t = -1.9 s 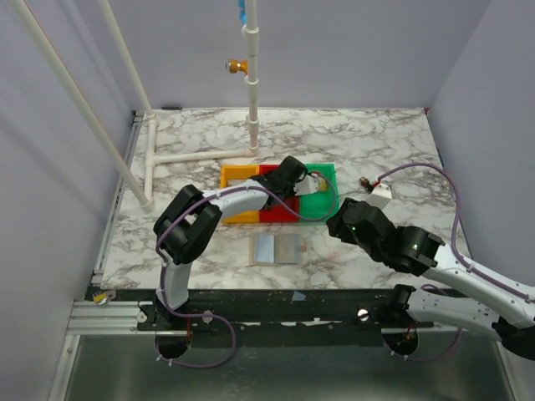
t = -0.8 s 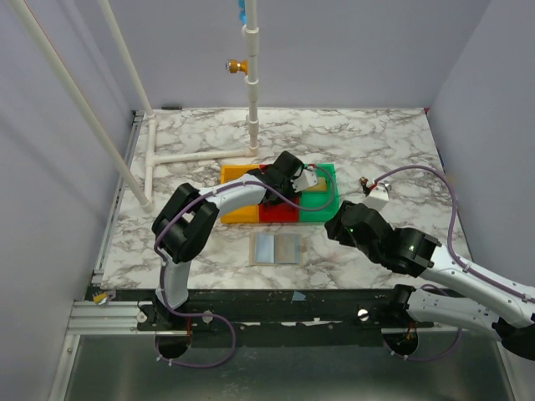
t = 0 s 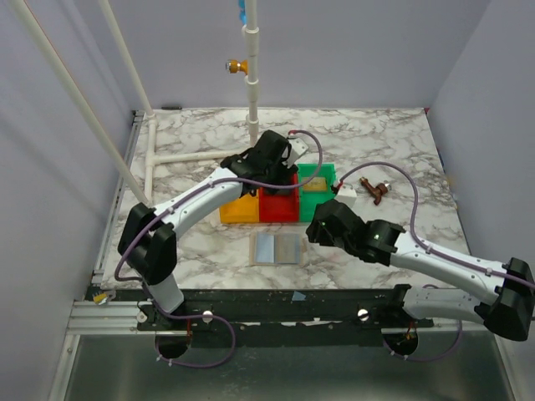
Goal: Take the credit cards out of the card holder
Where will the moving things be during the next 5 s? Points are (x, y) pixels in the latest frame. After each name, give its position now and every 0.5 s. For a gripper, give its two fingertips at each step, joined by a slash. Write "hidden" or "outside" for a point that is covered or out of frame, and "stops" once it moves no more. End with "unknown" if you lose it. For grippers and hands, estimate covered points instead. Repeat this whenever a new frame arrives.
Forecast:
robot's left gripper: (264, 170)/(276, 182) (246, 198)/(262, 204) (254, 222)/(268, 224) (257, 230)/(270, 230) (259, 231)/(272, 231) (258, 236)/(270, 236) (257, 241)/(268, 240) (265, 245)/(267, 245) (275, 250)/(275, 250) stops
robot's right gripper: (308, 231)/(318, 231) (291, 243)/(301, 243) (285, 248)/(294, 247) (283, 248)/(292, 246) (282, 248)/(291, 246) (284, 248)/(291, 247) (282, 246)/(286, 246) (275, 248)/(279, 248) (278, 249)/(281, 248) (279, 246)/(283, 245) (280, 243)/(289, 244)

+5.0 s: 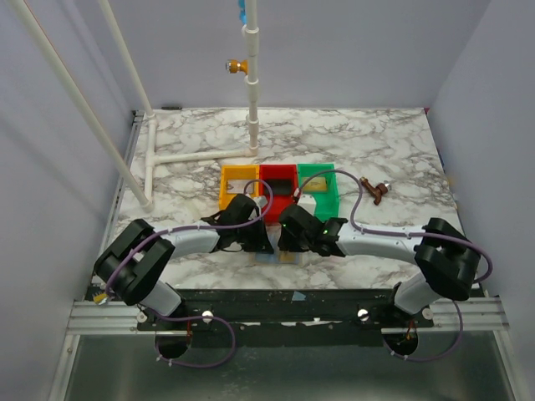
robot's left gripper: (273, 250)/(273, 250) (272, 249)/(272, 249) (268, 246)/(268, 246) (259, 243)/(259, 243) (257, 243)/(257, 243) (256, 244)/(256, 244) (265, 252)/(272, 253) (270, 246)/(279, 248) (271, 247)/(272, 248) (264, 247)/(264, 247) (269, 247)/(269, 247)
robot's right gripper: (279, 244)/(289, 244) (276, 247)/(282, 247) (277, 247)/(278, 247) (274, 246)/(275, 246) (264, 242)/(269, 242) (255, 240)/(265, 240) (274, 240)/(287, 241) (284, 241)/(286, 242) (284, 242)/(287, 242) (279, 241)/(285, 241) (272, 240)/(282, 241)

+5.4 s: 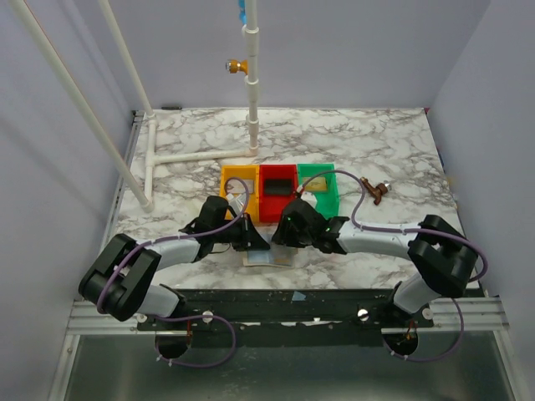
robot's left gripper: (270, 246)/(270, 246) (270, 246)/(270, 246) (271, 245)/(271, 245) (272, 244)/(272, 244) (271, 245)/(271, 245) (269, 248)/(269, 248) (262, 246)/(269, 245) (258, 240)/(265, 240) (272, 250)/(275, 250) (267, 248)/(269, 248) (265, 250)/(265, 250)
robot's right gripper: (274, 239)/(283, 240) (273, 238)/(283, 241) (275, 246)/(287, 249) (276, 246)/(281, 249) (278, 250)/(280, 251) (277, 247)/(277, 247) (273, 246)/(273, 246) (276, 244)/(277, 244) (279, 246)/(282, 246) (278, 246)/(282, 247) (274, 242)/(280, 244)

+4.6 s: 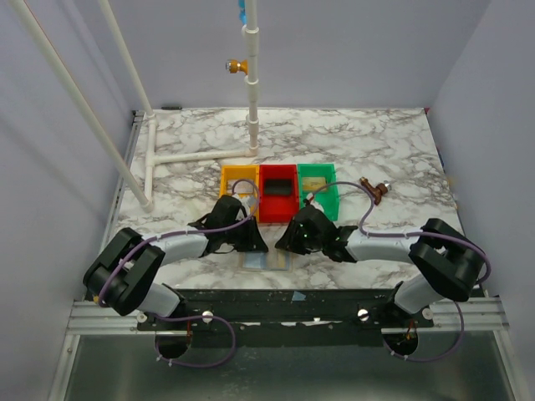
robot's left gripper: (266, 249)/(268, 249) (265, 250)/(265, 250) (264, 251)/(264, 251) (262, 247)/(262, 247) (257, 246)/(257, 246) (259, 256)/(259, 256) (254, 261)/(254, 261) (254, 257)/(257, 257) (262, 254)/(267, 254) stops
robot's right gripper: (277, 245)/(282, 246) (272, 242)/(278, 243) (267, 244)/(273, 245) (268, 248)/(268, 248) (255, 246)/(255, 246) (248, 250)/(248, 250) (245, 247)/(253, 249) (258, 243)/(267, 244) (278, 249)/(281, 249) stops

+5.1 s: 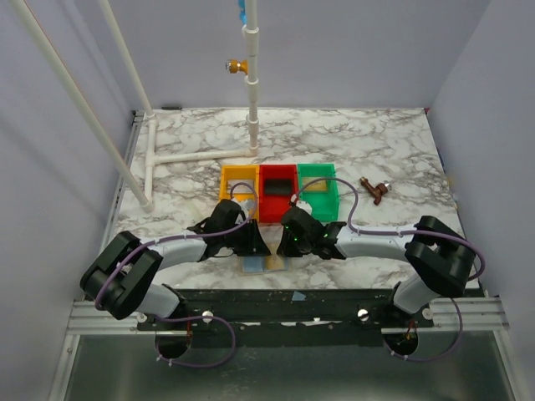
robot's left gripper: (265, 253)/(270, 252) (265, 253)/(270, 252) (267, 250)/(272, 248) (263, 257)/(268, 256) (263, 257)/(269, 255) (264, 256)/(269, 255) (264, 256)/(269, 255) (265, 257)/(265, 257) (262, 256)/(262, 256) stops

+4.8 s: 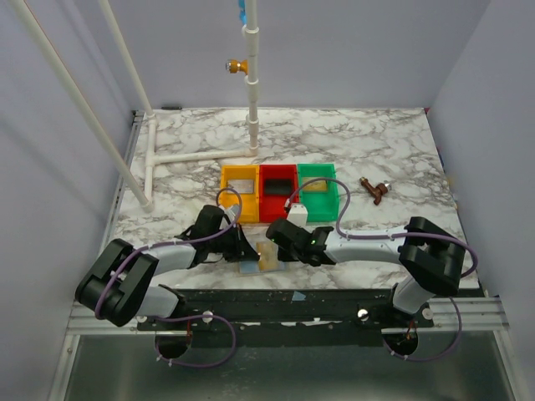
gold credit card: (267, 256) (265, 256) (264, 256) (264, 256) (264, 256) (264, 256) (264, 256) (264, 256) (262, 256) (251, 256) (238, 251)
robot's left gripper: (259, 256)/(259, 256) (257, 257)/(257, 257) (255, 257)/(255, 257) (256, 256)/(256, 256) (257, 256)/(257, 256) (257, 256)/(257, 256) (257, 256)/(257, 256) (257, 256)/(257, 256) (253, 257)/(253, 257) (245, 256)/(245, 256) (233, 248)/(233, 248)

